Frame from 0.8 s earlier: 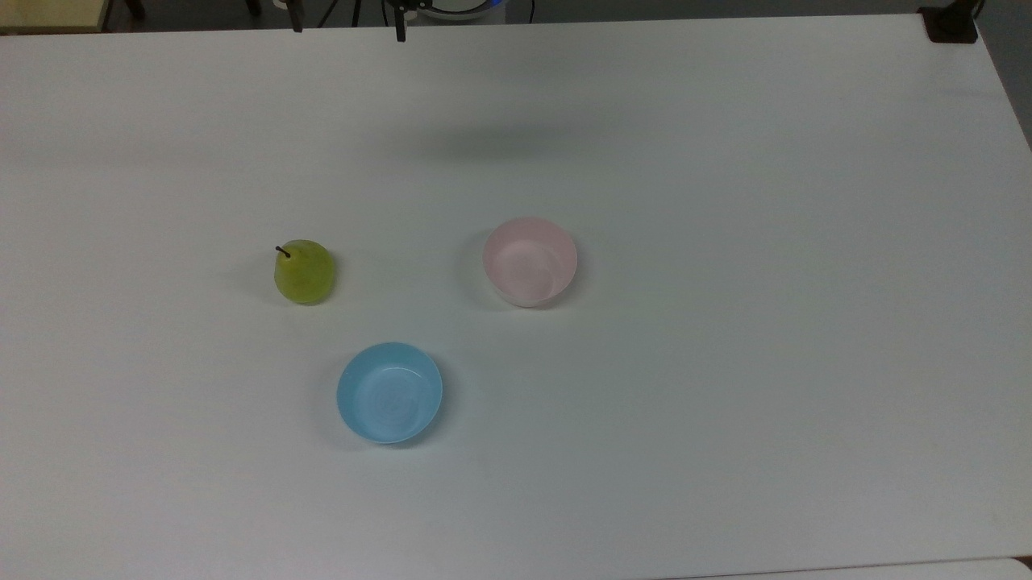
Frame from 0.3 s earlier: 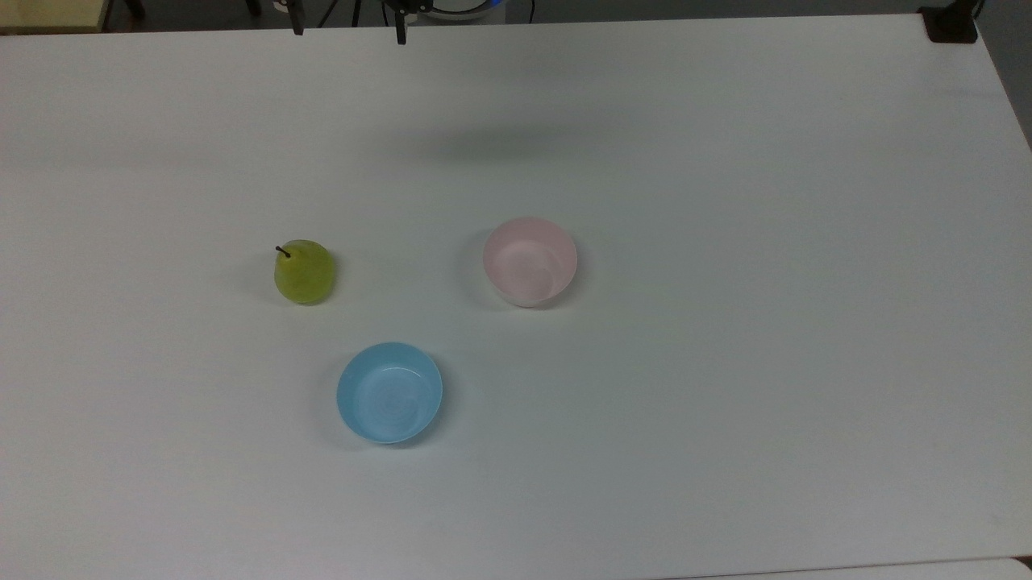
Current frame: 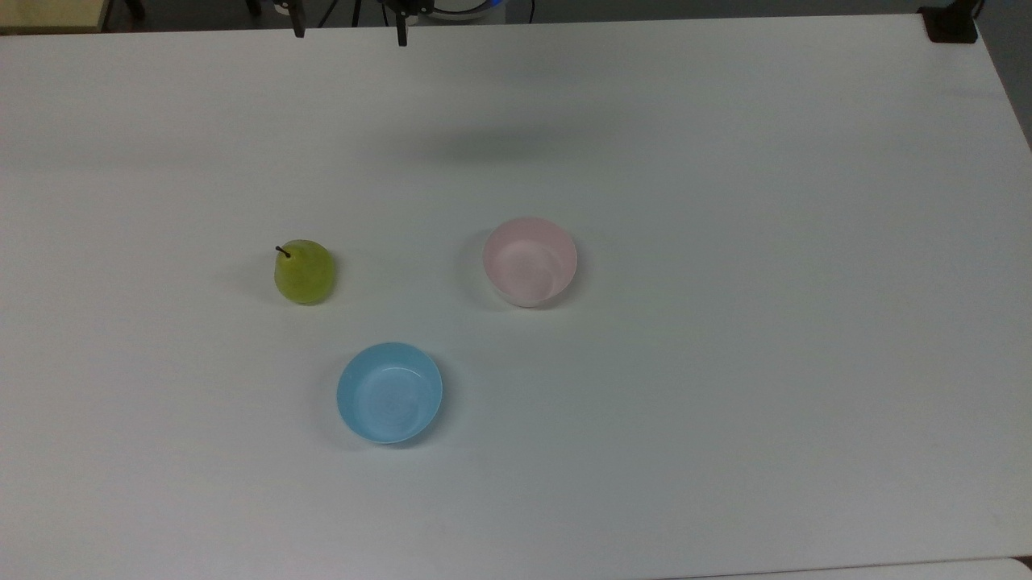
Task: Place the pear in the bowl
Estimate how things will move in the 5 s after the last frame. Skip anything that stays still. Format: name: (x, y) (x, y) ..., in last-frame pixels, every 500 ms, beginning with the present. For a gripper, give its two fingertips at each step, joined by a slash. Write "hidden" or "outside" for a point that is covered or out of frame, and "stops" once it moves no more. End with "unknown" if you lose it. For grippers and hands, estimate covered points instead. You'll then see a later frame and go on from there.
green pear: (305, 272) (305, 272) (305, 272) (305, 272) (306, 274) (306, 275) (296, 244) (354, 192) (433, 208) (509, 227) (533, 256)
gripper: (311, 36)/(402, 49) (287, 66)/(375, 77) (243, 128)/(325, 141) (253, 209)/(328, 221) (270, 259)/(340, 269) (285, 270)/(333, 277) (273, 239)/(324, 247) (325, 186)/(382, 193) (452, 193)/(507, 200) (485, 236)/(538, 241) (511, 271)/(562, 273)

